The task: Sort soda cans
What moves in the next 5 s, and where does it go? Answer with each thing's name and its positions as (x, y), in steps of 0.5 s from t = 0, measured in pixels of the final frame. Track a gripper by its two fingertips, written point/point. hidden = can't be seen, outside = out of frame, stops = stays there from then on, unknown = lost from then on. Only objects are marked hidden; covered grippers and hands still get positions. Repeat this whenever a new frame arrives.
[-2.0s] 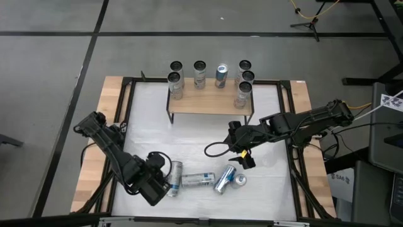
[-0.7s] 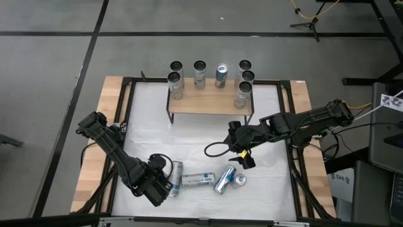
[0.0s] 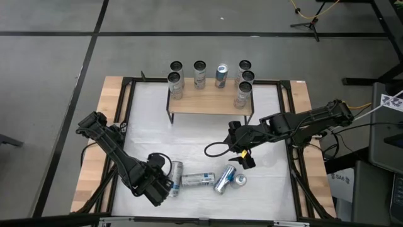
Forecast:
robot's left gripper: (151, 173)/(163, 180) (151, 171)/(163, 178) (152, 173)/(163, 180) (152, 173)/(163, 180) (156, 170)/(164, 176) (161, 162)/(169, 169) (168, 150)/(174, 158) (176, 139)/(182, 148) (190, 136)/(191, 146) (189, 135)/(186, 145) (187, 136)/(182, 146)

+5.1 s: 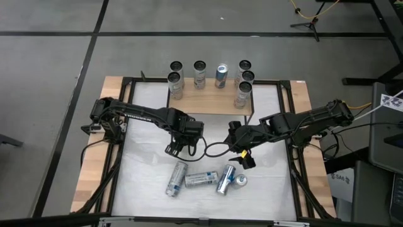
robot's left gripper: (187, 136)/(182, 146) (187, 135)/(182, 146) (187, 133)/(183, 145) (187, 132)/(183, 146) (183, 132)/(187, 146) (182, 133)/(188, 146) (182, 134)/(189, 147) (181, 134)/(190, 144) (182, 136)/(188, 143) (186, 130)/(191, 139) (185, 113)/(189, 123)

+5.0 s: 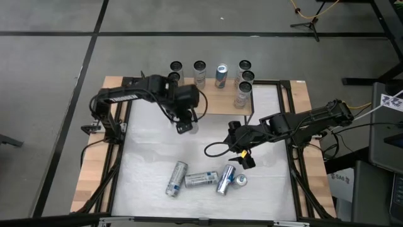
silver can with dark lid: (191, 124) (187, 110) (184, 102) (181, 96) (180, 99) (178, 100) stops
robot's left gripper: (185, 113)/(189, 123) (181, 99)/(185, 108) (177, 92)/(181, 101) (173, 87)/(178, 95) (173, 91)/(177, 99) (171, 89)/(176, 98) stops

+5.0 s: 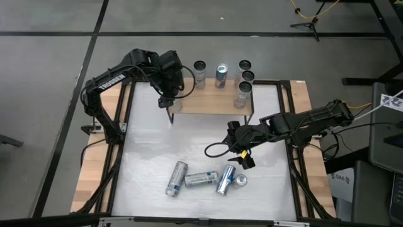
robot's left gripper: (173, 88)/(174, 100) (172, 86)/(174, 98) (172, 86)/(174, 99) (172, 85)/(174, 98) (172, 85)/(174, 98) (172, 86)/(174, 98) (172, 86)/(174, 98) (172, 84)/(174, 100) (172, 84)/(174, 99) (169, 83)/(172, 98) (160, 81)/(166, 96)

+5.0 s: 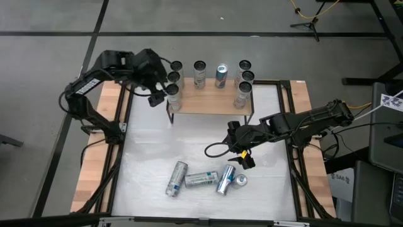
robot's left gripper: (161, 81)/(166, 95) (160, 104)/(164, 119) (168, 120)/(169, 138) (181, 132)/(182, 150) (188, 138)/(189, 156) (195, 140)/(196, 159) (210, 141)/(212, 160) (205, 141)/(207, 157) (207, 150)/(207, 166) stops
robot's right gripper: (228, 160)/(223, 143) (228, 160)/(223, 144) (229, 166)/(226, 150) (243, 184)/(234, 168) (245, 186)/(235, 170) (244, 185)/(237, 169) (245, 191)/(237, 175) stops

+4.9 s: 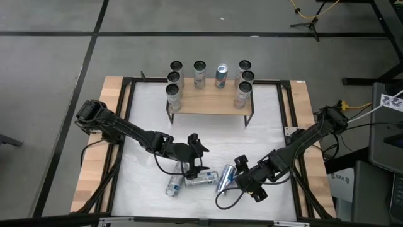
silver can with blue label: (176, 178) (176, 178) (176, 178) (176, 178) (171, 177) (162, 173) (153, 170) (143, 166) (133, 162) (128, 160) (128, 160)
silver can with blue label: (201, 179) (201, 179) (201, 179) (201, 177) (199, 167) (196, 150) (194, 137) (192, 128) (193, 128) (190, 123) (188, 117)
shiny blue and silver can: (226, 180) (226, 180) (226, 180) (225, 179) (219, 177) (210, 173) (202, 170) (192, 167) (182, 163) (172, 159) (162, 156)
can with silver lid: (239, 181) (239, 181) (239, 181) (239, 179) (236, 172) (234, 167) (230, 163) (230, 164) (230, 164) (227, 162) (227, 161)
robot's left gripper: (209, 152)/(210, 168) (209, 152)/(210, 168) (209, 152)/(210, 168) (210, 152)/(211, 168) (210, 154)/(210, 170) (210, 151)/(211, 167) (199, 130)/(205, 143) (194, 124)/(201, 136) (195, 127)/(201, 139) stops
robot's right gripper: (243, 191)/(236, 176) (242, 188)/(236, 177) (242, 188)/(237, 178) (239, 185)/(235, 174) (233, 175)/(234, 164) (230, 167)/(233, 156) (228, 164)/(232, 154) (228, 164)/(232, 154) (228, 164)/(231, 154) (226, 160)/(232, 152) (226, 159)/(231, 151)

